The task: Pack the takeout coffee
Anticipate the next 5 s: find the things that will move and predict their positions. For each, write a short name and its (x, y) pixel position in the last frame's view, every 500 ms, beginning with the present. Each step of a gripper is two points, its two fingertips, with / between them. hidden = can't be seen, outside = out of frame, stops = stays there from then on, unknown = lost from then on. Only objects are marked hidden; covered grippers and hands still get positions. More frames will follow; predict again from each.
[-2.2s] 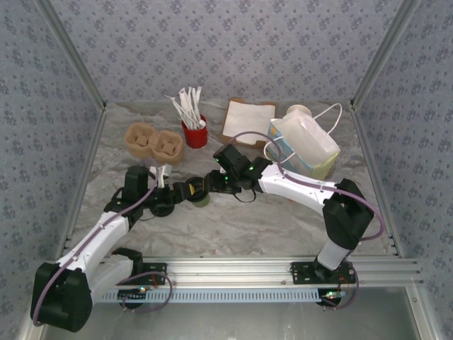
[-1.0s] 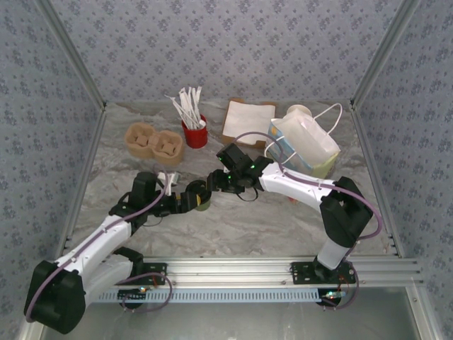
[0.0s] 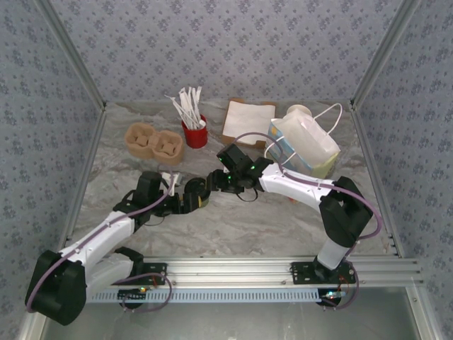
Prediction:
brown pulp cup carrier: (154, 141) (154, 141) (154, 141) (154, 141) (154, 141) (154, 141) (154, 141) (157, 141) (160, 140) (162, 138) (164, 132)
robot's left gripper: (189, 202)/(200, 201) (184, 194)/(197, 192) (158, 163)/(175, 159) (129, 143)/(149, 136) (134, 136)/(153, 133) (120, 134)/(137, 128) (125, 140)/(141, 133) (128, 137)/(143, 130) (132, 137)/(139, 133) (136, 133)/(136, 133) (129, 124)/(129, 124)
robot's right gripper: (210, 186)/(223, 187) (209, 183)/(223, 185) (204, 162)/(219, 163) (235, 145)/(250, 146) (291, 148)/(305, 153) (304, 153)/(317, 160) (306, 153)/(318, 160) (305, 155)/(317, 163) (305, 156)/(317, 164) (305, 156)/(317, 163) (307, 151)/(319, 158)

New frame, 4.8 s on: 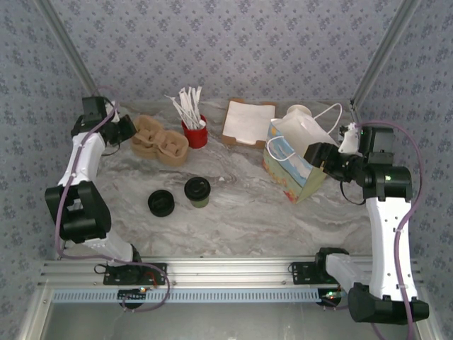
brown pulp cup carrier: (160, 137) (170, 125) (185, 121) (199, 131) (185, 132) (170, 133) (156, 132) (154, 125) (178, 118) (193, 118) (204, 120)
robot's left gripper: (133, 130)/(134, 130) (121, 108)/(121, 108) (153, 116)/(154, 116) (164, 118)/(164, 117) (139, 111)/(139, 111) (133, 130)/(133, 130) (126, 126)/(127, 126) (124, 123)/(124, 123) (141, 107)/(141, 107) (161, 113)/(161, 112) (168, 112)/(168, 112)
robot's right gripper: (305, 154)/(317, 161) (306, 143)/(316, 150) (286, 141)/(294, 142) (265, 150)/(273, 148) (263, 146)/(273, 145) (237, 149)/(248, 149) (208, 156)/(221, 155) (196, 153)/(208, 152) (202, 145)/(213, 145) (227, 142)/(235, 139) (233, 141)/(240, 139)

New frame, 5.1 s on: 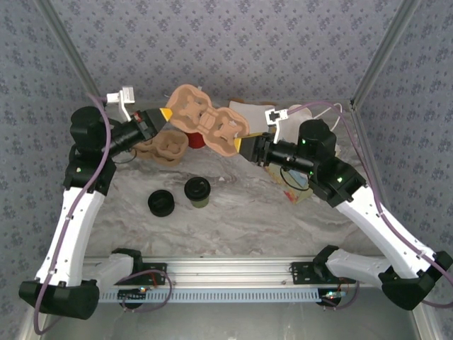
brown pulp cup carrier: (207, 120) (228, 121) (242, 123) (244, 124) (247, 126) (247, 124) (239, 121) (237, 122) (241, 124) (247, 126) (257, 130)
printed paper bag with white handles: (301, 157) (301, 157) (301, 157) (301, 157) (301, 157) (301, 157) (301, 157) (300, 156) (298, 154) (293, 154) (277, 160)
robot's left gripper: (170, 112)/(170, 112) (180, 120)/(189, 120) (200, 122)/(215, 129) (232, 127)/(247, 138) (240, 124)/(252, 132) (244, 124)/(251, 129) (232, 120)/(240, 124) (233, 122)/(240, 127) (235, 123)/(242, 128) (239, 124)/(247, 129) (252, 125)/(258, 132)
robot's right gripper: (235, 141)/(240, 139) (257, 140)/(257, 140) (272, 142)/(273, 142) (271, 143)/(271, 143) (270, 147)/(271, 147) (271, 147)/(280, 147) (332, 135)/(344, 140) (328, 132)/(341, 140) (314, 125)/(327, 130) (311, 130)/(317, 132) (298, 143)/(298, 143)

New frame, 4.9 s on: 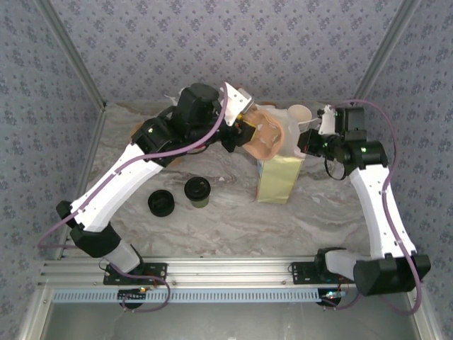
brown pulp cup carrier: (255, 127) (265, 145) (261, 155) (258, 164) (255, 171) (250, 172) (249, 172) stops
printed paper bag with white handles: (280, 156) (268, 174) (262, 183) (258, 188) (256, 190) (253, 193) (253, 193) (254, 192) (255, 191) (251, 189) (247, 186)
robot's left gripper: (247, 122)/(254, 128) (261, 141)/(266, 148) (263, 160)/(267, 167) (258, 165)/(262, 169) (251, 176)/(254, 180) (246, 173)/(250, 178) (247, 174)/(251, 180) (246, 172)/(250, 176) (244, 174)/(249, 178) stops
robot's right gripper: (299, 141)/(300, 141) (288, 160)/(289, 160) (283, 169)/(283, 169) (279, 171)/(280, 171) (276, 174)/(277, 174) (272, 178)/(273, 177) (272, 178)/(273, 178) (273, 181)/(273, 180) (272, 182)/(273, 182) (274, 183)/(275, 183) (280, 180)/(289, 179)

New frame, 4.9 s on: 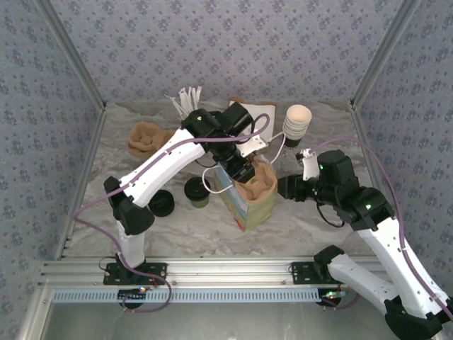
brown pulp cup carrier: (249, 176) (249, 175) (250, 171) (250, 177) (250, 182) (249, 184) (249, 186) (248, 188) (248, 191) (248, 193) (248, 197)
printed paper bag with white handles: (247, 186) (247, 187) (247, 187) (248, 188) (250, 190) (250, 190) (250, 191) (251, 191) stops
robot's left gripper: (245, 173)/(249, 179) (242, 172)/(246, 178) (243, 166)/(247, 172) (241, 168)/(245, 174) (243, 178)/(246, 184) (242, 182)/(245, 188) (242, 183)/(245, 190) (243, 184)/(245, 191) (242, 188)/(244, 195) (244, 190)/(245, 197) (245, 193)/(246, 200)
robot's right gripper: (277, 182)/(286, 181) (283, 173)/(293, 172) (278, 173)/(287, 174) (277, 176)/(286, 176) (277, 172)/(287, 173) (275, 168)/(284, 170) (281, 158)/(292, 162) (284, 154)/(286, 155) (289, 156)/(290, 156) stops

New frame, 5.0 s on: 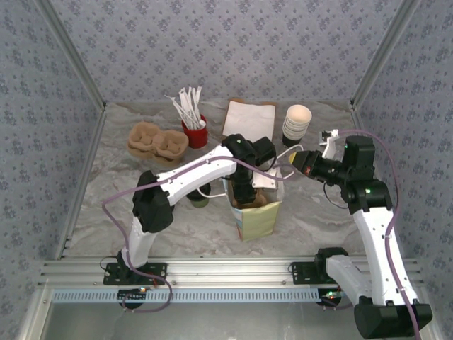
brown pulp cup carrier: (248, 197) (249, 200) (248, 203) (248, 202) (248, 202) (248, 201) (248, 201) (262, 199) (268, 198) stops
printed paper bag with white handles: (254, 193) (253, 193) (251, 194) (252, 194) (253, 193) (254, 193) (255, 194) (267, 192) (274, 190) stops
robot's left gripper: (245, 193)/(246, 200) (245, 197)/(246, 204) (243, 203)/(244, 210) (243, 204)/(244, 211) (243, 199)/(245, 213) (251, 183)/(255, 204) (255, 163)/(262, 186) (233, 119)/(253, 140) (192, 126)/(218, 139) (173, 147)/(201, 156) (170, 160)/(197, 167)
robot's right gripper: (290, 158)/(290, 158) (289, 159)/(290, 160) (289, 161)/(290, 161) (290, 161)/(290, 161) (289, 161)/(290, 161) (289, 161)/(290, 161) (290, 161)/(290, 161) (296, 152)/(296, 152) (303, 156)/(310, 161) (293, 171)/(306, 176) (289, 178)/(297, 180)

